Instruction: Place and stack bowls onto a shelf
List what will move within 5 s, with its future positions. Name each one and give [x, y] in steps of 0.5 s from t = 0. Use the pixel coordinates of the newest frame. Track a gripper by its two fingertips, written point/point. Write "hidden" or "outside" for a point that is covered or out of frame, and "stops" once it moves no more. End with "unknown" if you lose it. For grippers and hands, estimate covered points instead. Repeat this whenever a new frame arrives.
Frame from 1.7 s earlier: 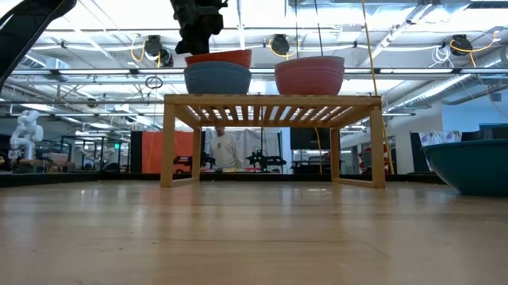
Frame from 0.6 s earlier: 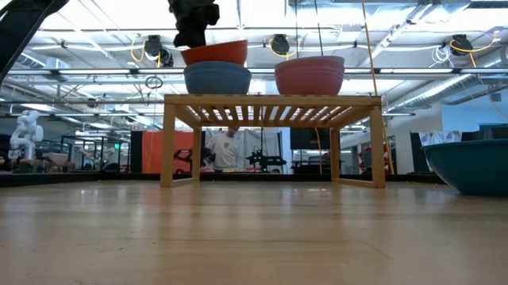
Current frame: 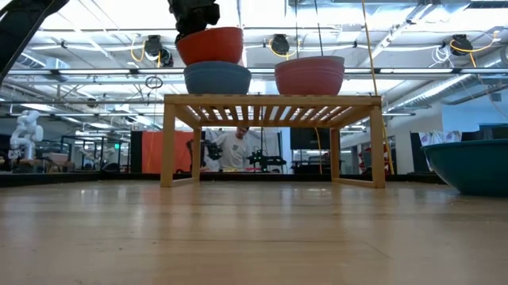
red bowl: [210, 47] [210, 54] [217, 65] [221, 70] stops
robot's left gripper: [206, 58]/[206, 58] [207, 57]/[207, 57] [203, 73]/[203, 71] [205, 66]/[206, 64] outside outside outside outside stops
robot's right gripper: outside outside outside outside outside outside outside [472, 33]/[469, 46] [498, 104]/[497, 112] [485, 129]/[484, 135] [496, 144]/[495, 150]

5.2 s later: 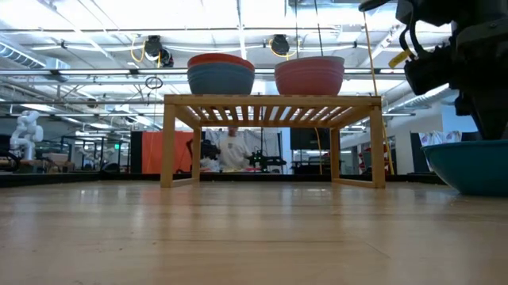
teal bowl: [486, 167] [490, 166] [488, 168] [481, 168] [458, 165] [429, 144] [401, 112] [390, 66] [375, 25] [357, 10] [344, 5]
robot's right gripper: [493, 149]/[492, 154] [493, 158]/[492, 164] [489, 154]/[488, 161] [475, 158]/[473, 163] [465, 157]/[464, 158] [431, 138]/[430, 139] [393, 86]/[392, 87] [391, 18]/[391, 19] outside outside outside

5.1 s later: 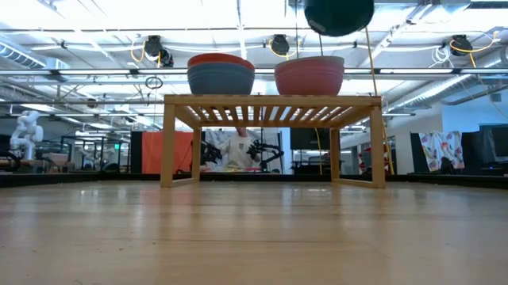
teal bowl: [339, 8] [318, 28] [314, 49] stops
robot's right gripper: outside [314, 11]/[314, 11] [312, 36]/[312, 36] [310, 35]/[310, 36] [311, 40]/[312, 44] [311, 40]/[312, 45] [306, 49]/[308, 54] [309, 59]/[309, 63] [311, 28]/[311, 34] [312, 33]/[312, 34] [314, 35]/[314, 35]

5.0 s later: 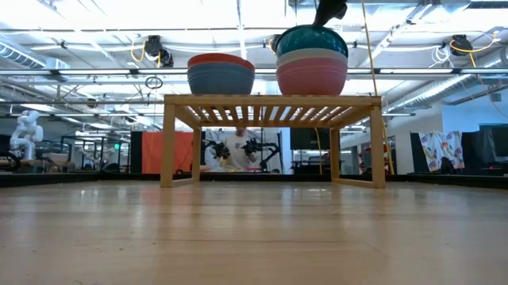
teal bowl: [312, 49] [314, 53] [315, 58] stops
robot's right gripper: [314, 35]/[314, 35] [316, 40]/[316, 40] [317, 45]/[317, 45] [316, 42]/[316, 45] [326, 5]/[325, 12] outside outside outside outside outside outside

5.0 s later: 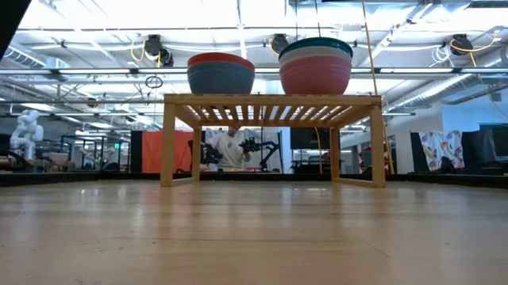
robot's left gripper: outside outside outside outside outside outside outside [465, 33]/[459, 36] [312, 107]/[299, 105] [279, 31]/[268, 26] outside

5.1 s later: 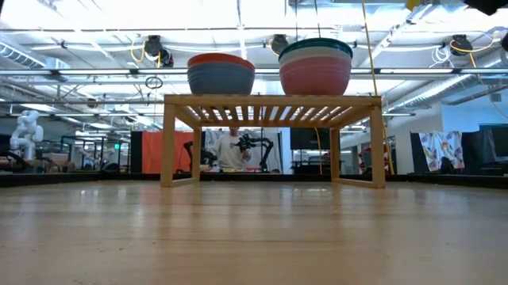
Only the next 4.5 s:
green bowl: hidden hidden hidden hidden hidden hidden hidden [312, 2] [260, 1] hidden
robot's right gripper: outside outside outside outside outside outside outside [292, 2]/[292, 2] outside outside

